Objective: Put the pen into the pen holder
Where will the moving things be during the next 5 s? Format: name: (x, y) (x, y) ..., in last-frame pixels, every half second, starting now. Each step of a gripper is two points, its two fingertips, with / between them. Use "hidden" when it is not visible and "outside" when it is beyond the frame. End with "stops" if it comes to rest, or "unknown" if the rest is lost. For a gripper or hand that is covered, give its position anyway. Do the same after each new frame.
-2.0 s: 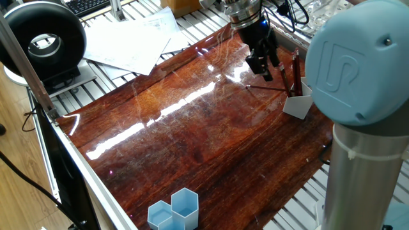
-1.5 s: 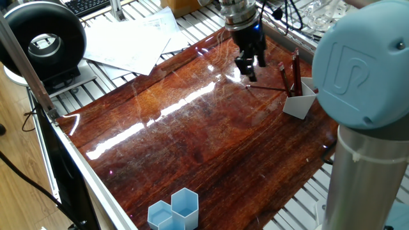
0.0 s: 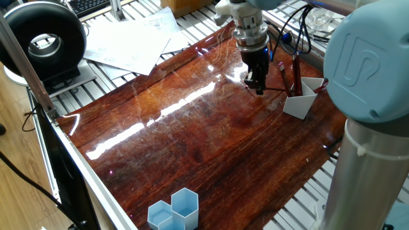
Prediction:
red pencil: (269, 89) (268, 86) (266, 73) (261, 52) (252, 38) (234, 33) (220, 39) (210, 49) (211, 61) (215, 70) (217, 77)
gripper: (260, 94)/(262, 91) (260, 90)/(260, 90) (257, 77)/(257, 77) (249, 56)/(249, 55) (240, 42)/(240, 41) (222, 35)/(222, 34) (205, 34)/(206, 34) (199, 49)/(199, 49) (200, 61)/(200, 61) (204, 70)/(205, 69) (203, 81)/(209, 70)

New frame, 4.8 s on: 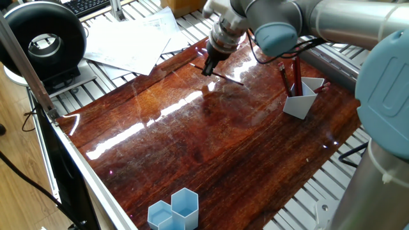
red pencil: (217, 74) (217, 82) (216, 89) stops
gripper: (203, 77)/(207, 69) (204, 85)/(210, 71) (207, 89)/(213, 75) (216, 90)/(223, 76) (207, 90)/(216, 77) (216, 90)/(224, 78) (226, 89)/(233, 75) (225, 90)/(231, 77) (227, 91)/(233, 77) (218, 90)/(224, 76) (210, 94)/(216, 81)

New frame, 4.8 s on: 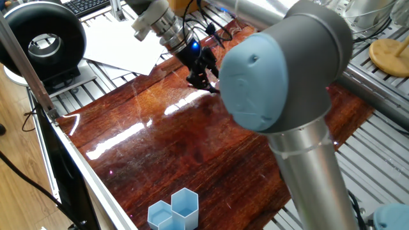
red pencil: (216, 91) (216, 91) (216, 91) hidden hidden hidden hidden hidden hidden (231, 59) (233, 60)
gripper: (214, 91)/(220, 78) (210, 95)/(215, 82) (209, 94)/(214, 82) (209, 93)/(213, 82) (208, 94)/(212, 83) (207, 95)/(211, 85) (208, 91)/(210, 85) (208, 86)/(209, 84) (212, 78)/(212, 78) (222, 65)/(222, 65) (238, 58)/(238, 57)

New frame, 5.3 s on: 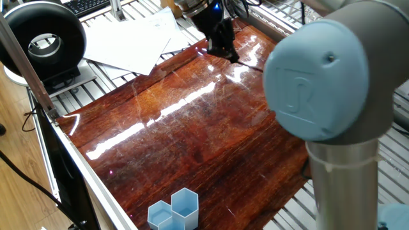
red pencil: (235, 61) (244, 55) (259, 42) (269, 36) (275, 39) (275, 43) (275, 46) (276, 48) (278, 50) (280, 51) (284, 56)
gripper: (236, 60)/(236, 60) (231, 58)/(231, 58) (254, 39)/(254, 39) (261, 31)/(261, 31) (273, 36)/(273, 35) (273, 40)/(273, 40) (272, 44)/(272, 44) (272, 46)/(272, 46) (276, 49)/(276, 49) (277, 48)/(277, 48) (284, 55)/(284, 55)

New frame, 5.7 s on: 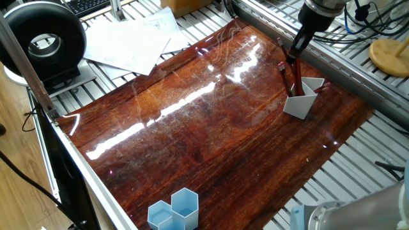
red pencil: (290, 63) (288, 67) (288, 70) (289, 74) (290, 78) stops
gripper: (288, 61)/(288, 61) (286, 64)/(286, 64) (285, 68)/(286, 68) (287, 71)/(287, 70) (289, 79)/(294, 71) (300, 82)/(303, 74) (316, 79)/(319, 73) (302, 81)/(302, 81) (286, 89)/(286, 89) (270, 81)/(271, 80) (266, 79)/(267, 79)

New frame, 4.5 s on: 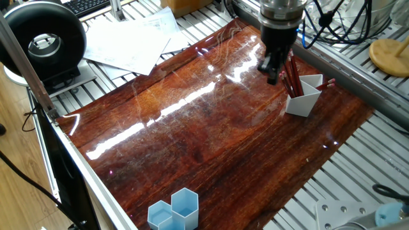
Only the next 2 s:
gripper: (272, 83)/(273, 81) (266, 79)/(267, 78) (257, 74)/(257, 74) (232, 59)/(232, 59) (220, 54)/(220, 54)

